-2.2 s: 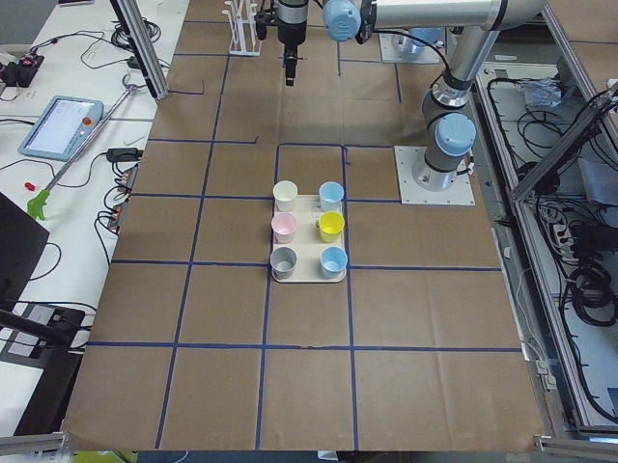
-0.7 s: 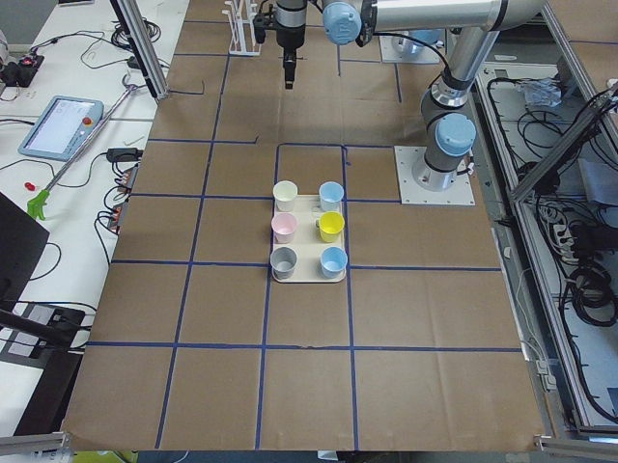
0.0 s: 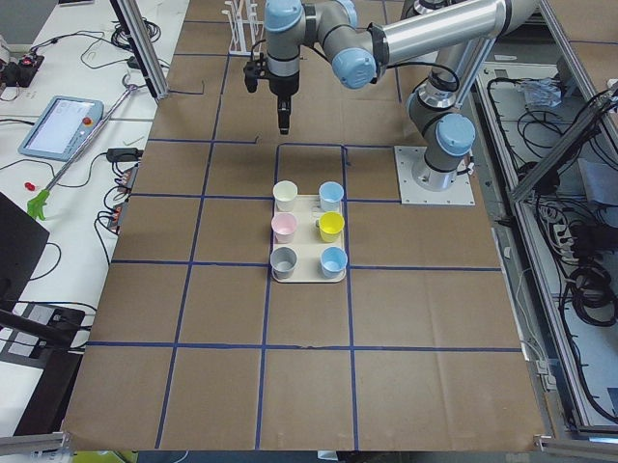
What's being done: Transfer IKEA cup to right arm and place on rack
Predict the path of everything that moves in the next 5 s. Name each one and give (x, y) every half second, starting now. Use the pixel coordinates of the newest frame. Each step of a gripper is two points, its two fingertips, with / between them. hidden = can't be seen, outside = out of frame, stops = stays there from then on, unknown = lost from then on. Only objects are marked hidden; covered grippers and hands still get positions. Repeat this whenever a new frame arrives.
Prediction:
cream white cup: (285, 196) (285, 196) (285, 196) (285, 196) (285, 196) (282, 194) (278, 191) (273, 187) (257, 156) (239, 121) (226, 90)
robot's left gripper: (285, 135)/(286, 113) (281, 168)/(283, 146) (285, 184)/(286, 163) (286, 191)/(287, 170) (286, 195)/(287, 174) (285, 194)/(286, 178) (283, 187)/(283, 186) (274, 177)/(274, 176) (260, 146)/(260, 145) (242, 109)/(242, 108) (229, 76)/(229, 75)

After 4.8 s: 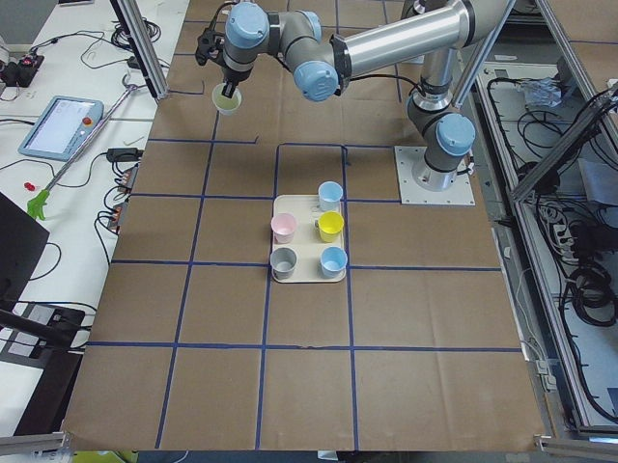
cream white cup: (227, 98) (225, 77) (239, 63) (256, 51) (272, 39) stops
robot's left gripper: (231, 88)/(232, 88) (230, 67)/(231, 66) (253, 52)/(253, 52) (271, 36)/(271, 36) (284, 36)/(285, 35) stops
robot's right gripper: outside outside outside outside outside outside/(280, 13) outside/(287, 13) (286, 8)/(301, 28) (285, 15)/(301, 35) (279, 21)/(296, 40) (274, 23)/(290, 42)

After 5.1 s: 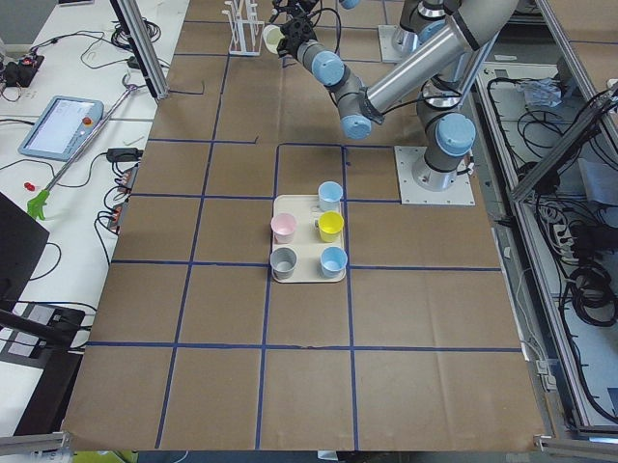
cream white cup: (275, 39) (275, 38) (275, 38) (274, 38) (274, 38) (273, 38) (273, 38) (273, 38) (268, 34) (260, 25) (250, 12)
robot's left gripper: (285, 34)/(286, 34) (285, 34)/(286, 34) (285, 34)/(286, 34) (284, 32)/(285, 32) (284, 33)/(284, 32) (284, 32)/(284, 32) (283, 32)/(284, 31) (278, 34)/(291, 26) (271, 40)/(293, 24) (258, 57)/(278, 39) (244, 86)/(257, 64)
robot's right gripper: (273, 24)/(289, 43) (266, 28)/(283, 46) (263, 31)/(280, 49) (262, 29)/(279, 48) (262, 29)/(279, 48) (262, 32)/(278, 48) (263, 34)/(276, 47) (263, 33)/(276, 47) (260, 31)/(273, 45) (246, 15)/(258, 29) (239, 4)/(247, 14)

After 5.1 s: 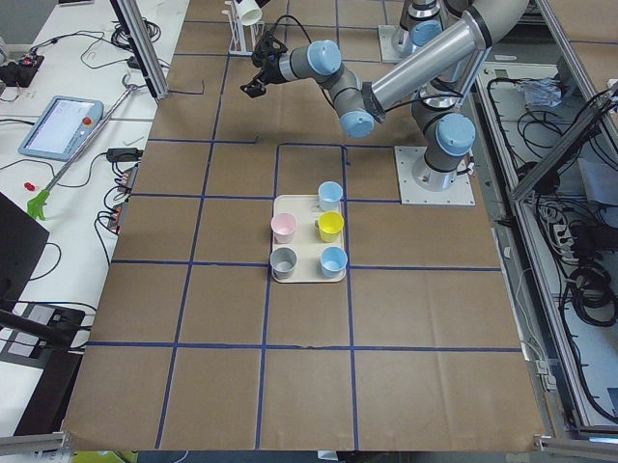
cream white cup: (248, 10) hidden hidden hidden hidden (224, 6) (227, 16) stops
robot's left gripper: (243, 89)/(254, 67) (248, 96)/(254, 75) (275, 82)/(278, 60) (293, 81)/(294, 61) (304, 108)/(303, 87) (320, 153)/(318, 130) (331, 166)/(329, 144) (332, 173)/(331, 151) (332, 185)/(333, 164) (333, 196)/(333, 174) (335, 198)/(335, 178)
robot's right gripper: (238, 2)/(246, 11) outside outside outside outside outside (218, 5)/outside (219, 5)/outside outside outside outside

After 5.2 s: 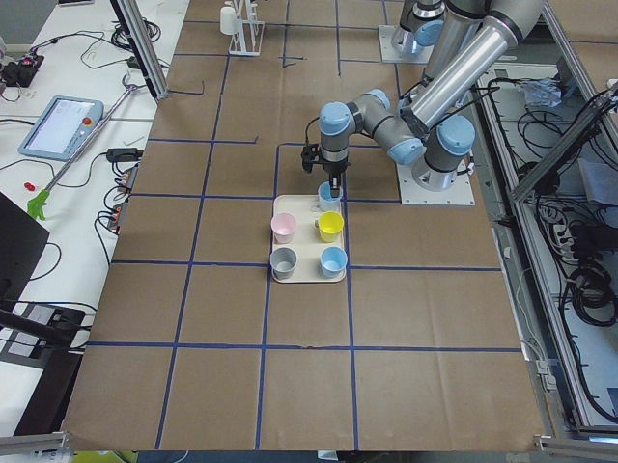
light blue cup: (330, 197) (324, 188) (317, 178) (300, 164) (268, 140) (239, 105) (216, 68) (216, 55) (232, 50) (247, 45) (257, 42)
robot's left gripper: (335, 197)/(335, 182) (334, 190)/(334, 190) (323, 183)/(323, 183) (307, 152)/(307, 152) (275, 134)/(275, 133) (233, 92)/(233, 91) (222, 56)/(223, 55) (225, 48)/(226, 47) (242, 47)/(243, 46) (259, 41)/(260, 41) (270, 40)/(271, 40)
robot's right gripper: outside outside/(256, 11) outside/(257, 18) outside/(257, 22) outside/(257, 22) (245, 1)/(257, 23) (247, 3)/(260, 25) (248, 5)/(260, 26) (251, 11)/(264, 32) (253, 16)/(267, 37) (255, 18)/(268, 38)

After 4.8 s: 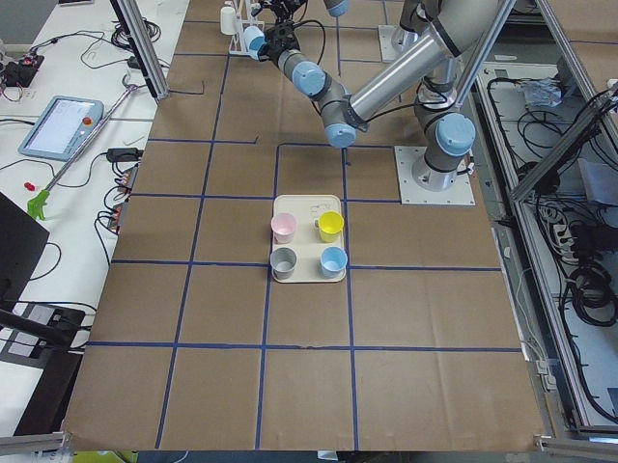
robot's left gripper: (267, 41)/(268, 41) (270, 39)/(271, 38) (270, 38)/(271, 37) (271, 38)/(271, 38) (271, 38)/(272, 38) (271, 38)/(272, 37) (271, 37)/(272, 37) (271, 36)/(272, 36) (268, 38)/(274, 35) (260, 43)/(283, 31) (251, 55)/(273, 41)
robot's right gripper: (254, 17)/(268, 38) (256, 19)/(270, 39) (256, 18)/(269, 39) (254, 19)/(267, 40) (251, 24)/(265, 44) (250, 26)/(265, 46) (250, 29)/(263, 47) (251, 31)/(261, 46) (251, 31)/(261, 46) (251, 31)/(261, 45) (248, 28)/(258, 42)

